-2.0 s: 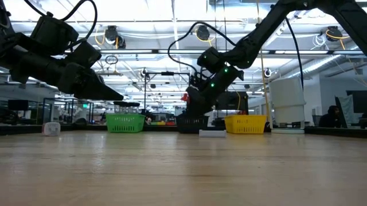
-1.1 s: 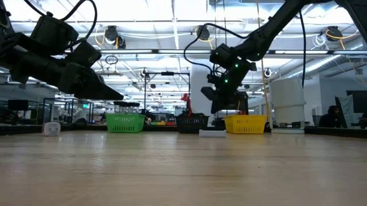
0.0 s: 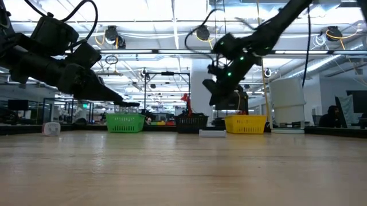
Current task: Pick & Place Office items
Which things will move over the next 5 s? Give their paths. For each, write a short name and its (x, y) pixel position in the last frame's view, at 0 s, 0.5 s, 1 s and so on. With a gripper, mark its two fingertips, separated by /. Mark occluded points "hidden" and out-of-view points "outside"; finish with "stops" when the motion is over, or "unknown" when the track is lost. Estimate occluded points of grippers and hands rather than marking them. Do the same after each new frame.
white bottle with pink label: (51, 129) (51, 129) (51, 129) (51, 129) (51, 129) (51, 129) (49, 129) (47, 127) (59, 123) (108, 108) (172, 115)
robot's left gripper: (123, 98)/(122, 98) (125, 99)/(125, 99) (63, 103)/(56, 105) (50, 114)/(55, 118) (50, 119)/(57, 121) (49, 122)/(55, 124) (44, 123)/(51, 125) (38, 128)/(46, 131) (45, 128)/(50, 130) (116, 102)/(121, 99) (192, 105)/(196, 99)
robot's right gripper: (211, 105)/(211, 105) (224, 67)/(224, 67) (234, 59)/(234, 59) (233, 58)/(233, 58) (233, 58)/(233, 58) (233, 58)/(233, 58) (233, 58)/(233, 58) (233, 58)/(233, 58) (233, 58)/(233, 58) (232, 55)/(232, 55) (232, 55)/(232, 55)

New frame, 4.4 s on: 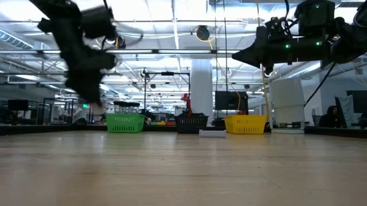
white bottle with pink label: (95, 107) (160, 114) (211, 120) (213, 125) (215, 129) stops
robot's left gripper: (91, 111)/(95, 110) (181, 99)/(185, 92) (209, 121)/(215, 117) (203, 123)/(209, 120) (169, 96)/(167, 95) (127, 100)/(127, 100) (123, 95)/(122, 95) (121, 98)/(121, 98) stops
robot's right gripper: (233, 56)/(233, 56) (232, 55)/(232, 55) (232, 56)/(232, 56) (232, 56)/(232, 56) (231, 59)/(231, 59) (220, 63)/(220, 63) (216, 86)/(216, 86) (217, 118)/(210, 113) (218, 131)/(212, 127) (217, 130)/(212, 128) (218, 136)/(214, 134)

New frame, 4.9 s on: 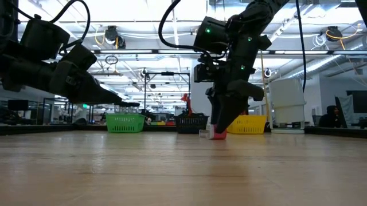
white bottle with pink label: (216, 132) (216, 117) (250, 95) (252, 112) (253, 114) hidden hidden hidden hidden hidden hidden
robot's left gripper: (121, 99)/(121, 98) (121, 99)/(121, 98) (121, 99)/(121, 98) (121, 99)/(121, 98) (121, 99)/(121, 98) (121, 99)/(121, 98) (121, 100)/(120, 100) (120, 105)/(119, 104) (131, 88)/(131, 88) (136, 87)/(135, 87) (138, 97)/(138, 97)
robot's right gripper: (218, 131)/(213, 129) (215, 122)/(213, 121) (244, 98)/(249, 98) (248, 113)/(253, 113) (247, 116)/(253, 115) (246, 115)/(253, 115) (244, 89)/(245, 89) (249, 94)/(249, 94) (289, 86)/(289, 86) outside outside

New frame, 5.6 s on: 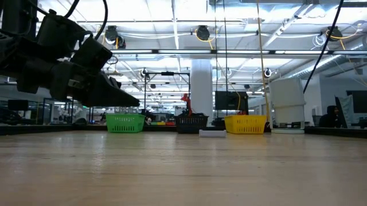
hourglass with black caps: hidden hidden hidden hidden (362, 81) (234, 70) (183, 90) (174, 107) (176, 114) stops
robot's left gripper: (138, 100)/(137, 100) (137, 101)/(137, 101) (137, 102)/(137, 101) (136, 99)/(136, 99) (123, 93)/(123, 93) (123, 91)/(123, 91) (114, 87)/(113, 87) (112, 88)/(112, 88) stops
robot's right gripper: outside outside outside outside outside (226, 52)/(225, 60) (181, 80)/(179, 83) (178, 96)/(172, 96) (182, 108)/(175, 108) (176, 107)/(169, 104) (199, 67)/(193, 66)

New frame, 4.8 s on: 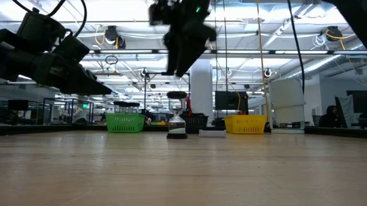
hourglass with black caps: (177, 115) (177, 115) (177, 115) (177, 115) (177, 115) (177, 115) (171, 97) (156, 95) (139, 98) (131, 99) (132, 99)
robot's left gripper: (111, 90)/(111, 90) (120, 78)/(120, 78) (148, 81)/(149, 75) (171, 87)/(171, 83) (179, 101)/(181, 100) (182, 105)/(183, 104) (182, 95)/(183, 93) (143, 71)/(149, 71) (134, 88)/(141, 88) (134, 91)/(141, 91) (134, 87)/(142, 87)
robot's right gripper: (180, 78)/(172, 76) (212, 73)/(212, 73) (235, 61)/(235, 61) stops

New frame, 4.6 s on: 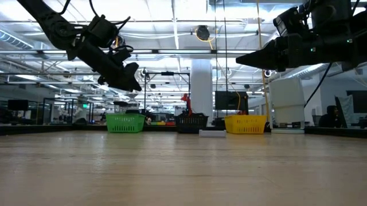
hourglass with black caps: (131, 99) (132, 99) (132, 111) (133, 112) (134, 113) (134, 114) stops
robot's left gripper: (134, 91)/(141, 90) (134, 89)/(142, 89) (135, 99)/(142, 100) (133, 102)/(141, 102) (132, 101)/(143, 102) (132, 92)/(141, 93) (137, 90)/(141, 90) (132, 100)/(133, 101) (130, 100)/(131, 100) (127, 89)/(127, 89) (115, 84)/(115, 84)
robot's right gripper: (236, 59)/(236, 59) (236, 59)/(236, 59) (236, 59)/(236, 59) (236, 59)/(236, 59) (236, 59)/(236, 59) (236, 59)/(236, 59) (236, 59)/(236, 59) (236, 59)/(236, 59) (236, 60)/(236, 60) (232, 73)/(232, 73) (223, 82)/(223, 82)

